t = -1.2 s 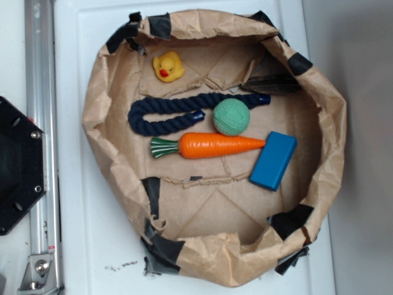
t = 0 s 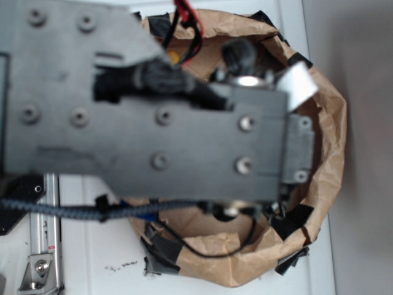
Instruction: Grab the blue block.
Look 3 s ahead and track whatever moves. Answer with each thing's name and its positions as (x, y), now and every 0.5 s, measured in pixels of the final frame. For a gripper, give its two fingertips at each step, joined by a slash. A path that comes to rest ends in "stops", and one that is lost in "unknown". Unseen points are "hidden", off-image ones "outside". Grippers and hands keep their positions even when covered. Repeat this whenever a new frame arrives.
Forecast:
blue block: hidden hidden hidden (274, 160) (280, 157) hidden (295, 130)
brown paper bag with black tape: (215, 146) (217, 146) (219, 145) (221, 145) (223, 146) (218, 146) (216, 146)
orange toy carrot: hidden hidden hidden (207, 145) (202, 141) hidden (198, 145)
black robot gripper: (273, 123)/(261, 178) (275, 125)/(262, 178) (278, 127)/(263, 178) (281, 129)/(266, 177) (292, 126)/(276, 172) (289, 118)/(276, 167) (273, 101)/(258, 160)

